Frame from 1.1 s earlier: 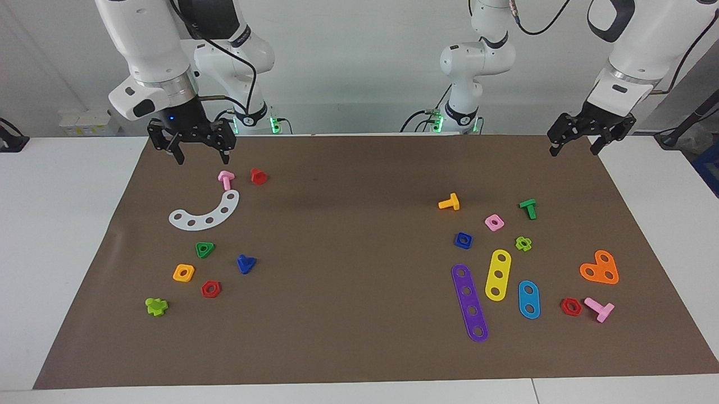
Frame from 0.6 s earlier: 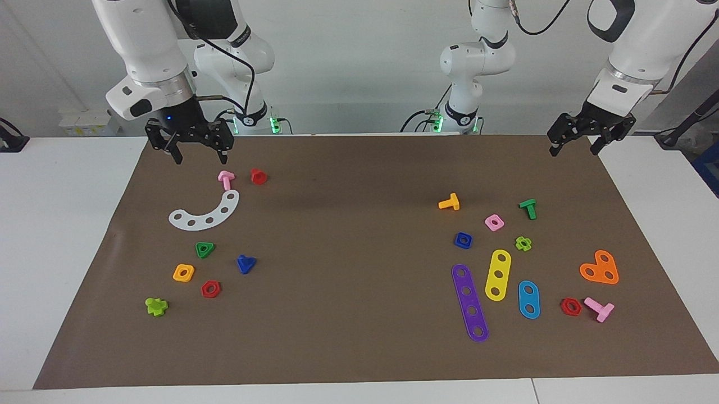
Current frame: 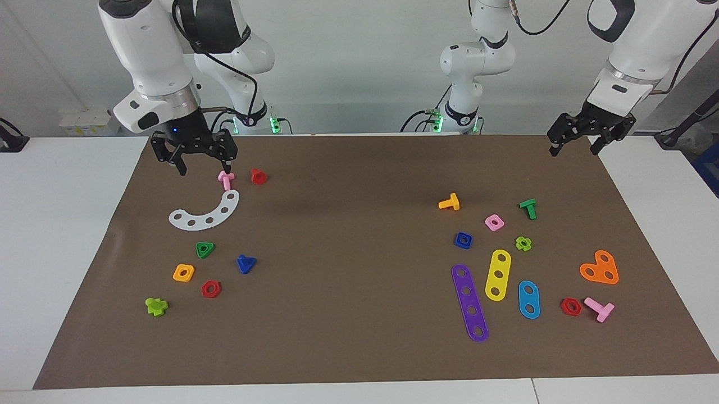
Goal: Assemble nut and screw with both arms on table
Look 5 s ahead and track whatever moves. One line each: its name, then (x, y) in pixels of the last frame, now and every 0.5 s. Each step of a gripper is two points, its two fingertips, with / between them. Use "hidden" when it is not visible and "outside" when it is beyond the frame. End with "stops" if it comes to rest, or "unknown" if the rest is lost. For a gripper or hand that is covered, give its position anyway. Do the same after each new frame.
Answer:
blue screw: (246, 264) (246, 264) (246, 264) (246, 264) (246, 264) (246, 264) (252, 263) (282, 256) (344, 233) (357, 224) (358, 224)
robot's left gripper: (557, 152)/(595, 150) (557, 152)/(595, 150) (557, 152)/(595, 150) (557, 152)/(595, 150) (557, 152)/(595, 150) (549, 152)/(587, 151) (546, 153)/(585, 152) (527, 178)/(561, 178) (485, 226)/(515, 229) (463, 232)/(490, 242) (450, 231)/(474, 243)
robot's right gripper: (185, 172)/(226, 171) (195, 207)/(234, 206) (212, 240)/(243, 238) (220, 257)/(249, 255) (233, 260)/(259, 258) (235, 262)/(257, 260) (242, 262)/(249, 261) (278, 254)/(285, 254) (340, 230)/(347, 230) (354, 222)/(361, 222) (337, 217)/(366, 220)

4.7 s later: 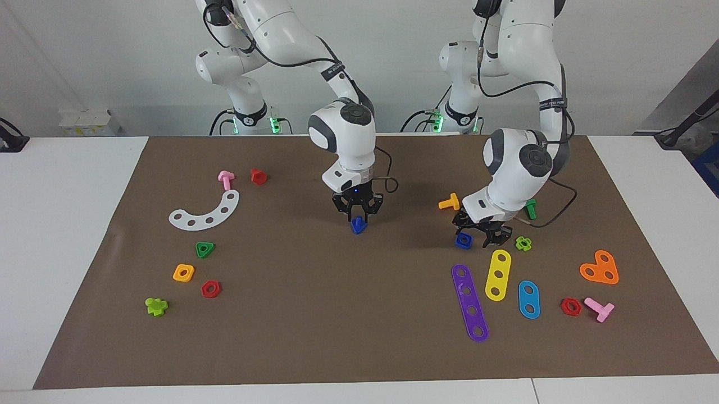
blue square nut: (463, 240) (463, 240) (461, 239) (447, 238) (410, 231) (369, 217) (358, 215) stops
robot's left gripper: (460, 233)/(485, 245) (449, 230)/(472, 242) (454, 233)/(468, 241) (452, 234)/(466, 240) (396, 229)/(412, 229) (355, 213)/(370, 212) (349, 213)/(364, 212) (348, 215)/(362, 214) (349, 219)/(379, 216) (489, 221)/(517, 211) (545, 194)/(575, 186)
robot's right gripper: (352, 221)/(365, 222) (323, 211)/(355, 216) (267, 198)/(301, 205) (206, 185)/(245, 188) (179, 166)/(222, 167) (165, 164)/(208, 164) (168, 163)/(211, 162) (168, 162)/(212, 158) (171, 156)/(213, 153) stops

